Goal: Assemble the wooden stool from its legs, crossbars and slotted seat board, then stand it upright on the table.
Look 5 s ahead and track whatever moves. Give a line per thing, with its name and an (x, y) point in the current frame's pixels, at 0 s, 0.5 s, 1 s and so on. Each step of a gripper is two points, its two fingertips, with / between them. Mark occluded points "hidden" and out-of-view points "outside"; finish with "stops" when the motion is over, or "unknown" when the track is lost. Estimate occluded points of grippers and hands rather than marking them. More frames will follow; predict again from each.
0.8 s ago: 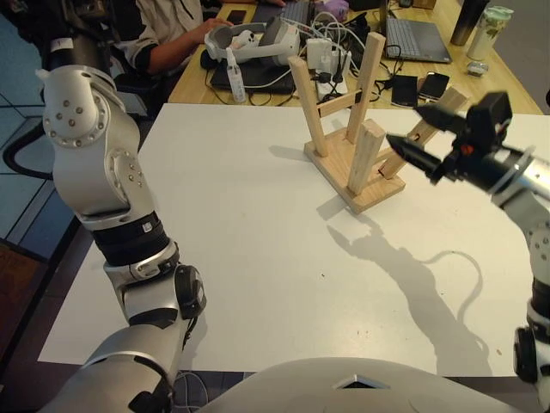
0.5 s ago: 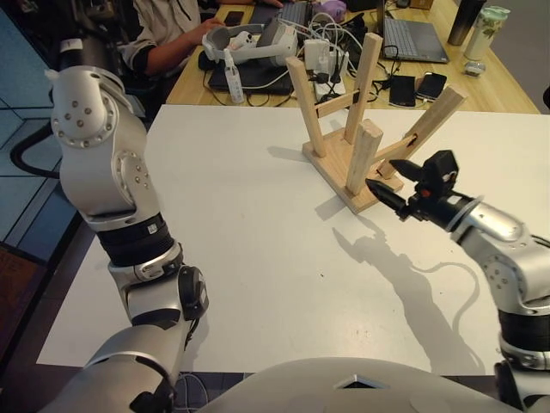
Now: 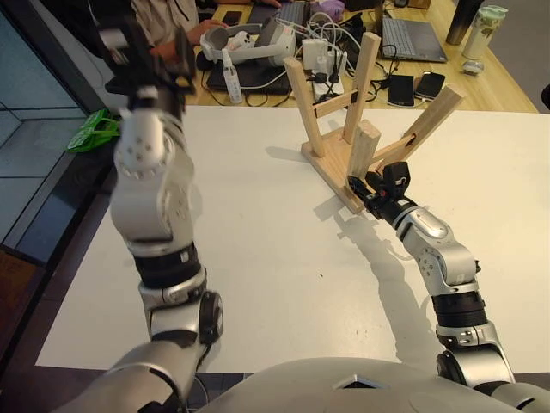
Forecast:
wooden stool: (363, 131) (379, 126) (385, 143) (387, 145) (387, 145) (387, 145) (387, 139) (374, 133) (341, 140) (327, 143) (327, 143)
left gripper: (131, 28)/(180, 27) (189, 118)/(229, 117) (187, 115)/(228, 114) (188, 116)/(228, 115) (188, 117)/(228, 116) (192, 116)/(231, 114) (192, 113)/(233, 112) (191, 109)/(231, 109) (187, 110)/(227, 109) (203, 153)/(239, 153) (214, 186)/(247, 186)
right gripper: (348, 177)/(367, 173) (376, 142)/(391, 151) (380, 154)/(387, 165) (372, 189)/(382, 194) (360, 177)/(388, 127) (372, 169)/(377, 140) (378, 154)/(379, 131) (379, 144)/(388, 124) (367, 160)/(388, 145) (399, 183)/(429, 183) (421, 195)/(454, 203)

